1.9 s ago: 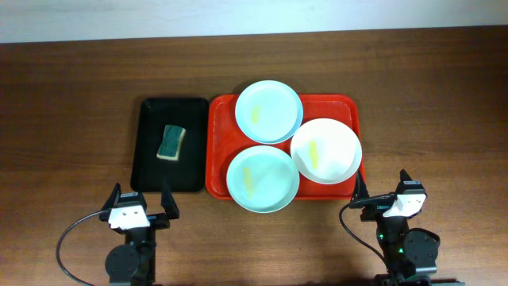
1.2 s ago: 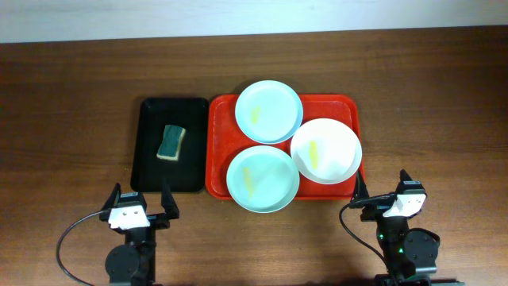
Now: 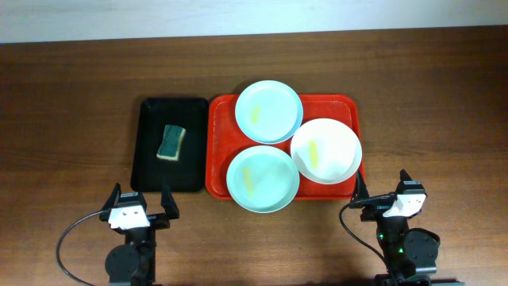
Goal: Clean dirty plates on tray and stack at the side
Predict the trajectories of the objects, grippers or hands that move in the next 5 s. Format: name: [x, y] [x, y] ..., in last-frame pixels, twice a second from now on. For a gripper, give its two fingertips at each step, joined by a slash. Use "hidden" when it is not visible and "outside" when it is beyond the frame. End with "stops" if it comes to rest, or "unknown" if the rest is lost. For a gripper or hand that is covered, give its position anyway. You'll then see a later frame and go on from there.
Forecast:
robot's left gripper: [120, 184]/[164, 178] [120, 184]/[164, 178] [120, 184]/[164, 178] [121, 181]/[165, 176] [116, 162]/[166, 164] [150, 146]/[189, 148] [151, 166]/[183, 166] [150, 164]/[187, 163] [151, 158]/[188, 157] [151, 140]/[181, 140] [160, 144]/[168, 143]

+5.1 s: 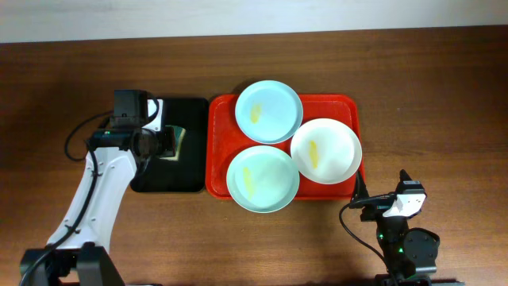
green and yellow sponge: [171, 142] [171, 142] [171, 142] [171, 142] [171, 142] [171, 144] [172, 145] [170, 122] stops
robot's left gripper: [159, 142]/[168, 141] [159, 143]/[169, 144] [163, 142]/[169, 143] [166, 142]/[174, 143] [168, 141]/[177, 142] [168, 143]/[177, 144] [174, 145]/[174, 145] [167, 120]/[167, 120] stops

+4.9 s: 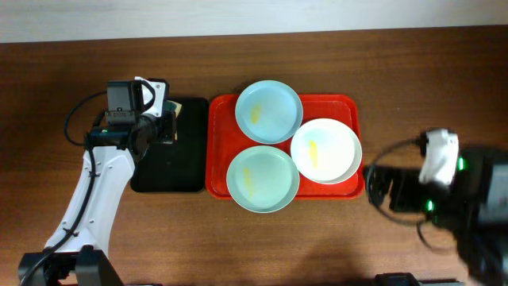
robot's right gripper: [364, 168]/[408, 171] [360, 169]/[360, 169] [315, 173]/[352, 176] [306, 166]/[331, 168] [298, 174]/[310, 175] [300, 180]/[307, 181] [292, 180]/[301, 180] [298, 178]/[307, 180] [298, 181]/[306, 182] stops

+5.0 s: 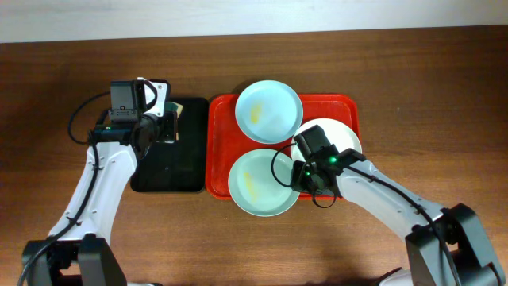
green and yellow sponge: [171, 120] [171, 120] [171, 120] [170, 122] [167, 129] [165, 134] [167, 130] [184, 134] [216, 145] [230, 155] [241, 164]
robot's left gripper: [168, 120]/[168, 120] [168, 120]/[168, 120] [168, 120]/[168, 120] [168, 122]/[168, 122] [168, 133]/[168, 133] [160, 121]/[160, 121] [164, 121]/[164, 121] [187, 134]/[187, 134] [222, 143]/[222, 143] [243, 156]/[243, 156] [243, 163]/[243, 163]

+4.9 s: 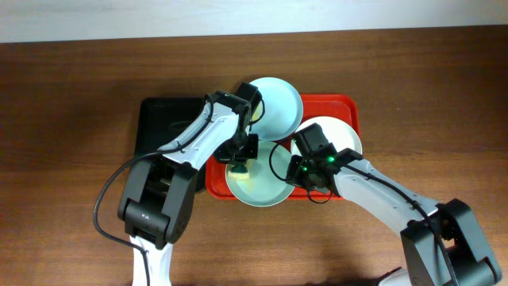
green and yellow sponge: [240, 164] [241, 164] [241, 165] [250, 165] [249, 163] [245, 164] [249, 171] [255, 174] [254, 172] [249, 168] [243, 164]
robot's left gripper: [242, 163]/[242, 163] [243, 164]/[243, 164] [244, 165]/[244, 165] [253, 164]/[253, 164] [260, 165]/[260, 165] [247, 163]/[247, 163] [246, 172]/[246, 172] [252, 175]/[252, 175] [271, 178]/[271, 178] [261, 171]/[261, 171] [244, 161]/[244, 161]

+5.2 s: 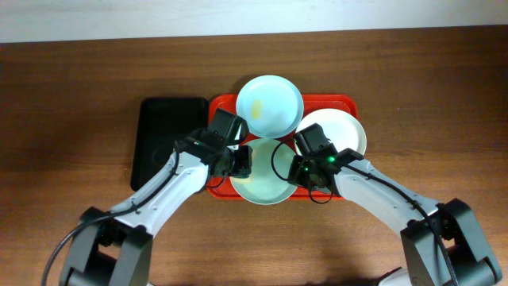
green and yellow sponge: [243, 164] [245, 164] [245, 164] [256, 166] [266, 171] [272, 169] [254, 159] [252, 167] [268, 167] [239, 151] [189, 136]
robot's left gripper: [243, 163]/[243, 163] [245, 163]/[245, 163] [246, 164]/[246, 164] [260, 165]/[260, 165] [270, 171]/[270, 171] [273, 168]/[273, 168] [252, 160]/[252, 160] [253, 166]/[253, 166] [275, 172]/[275, 172] [238, 150]/[238, 150] [168, 134]/[168, 134]

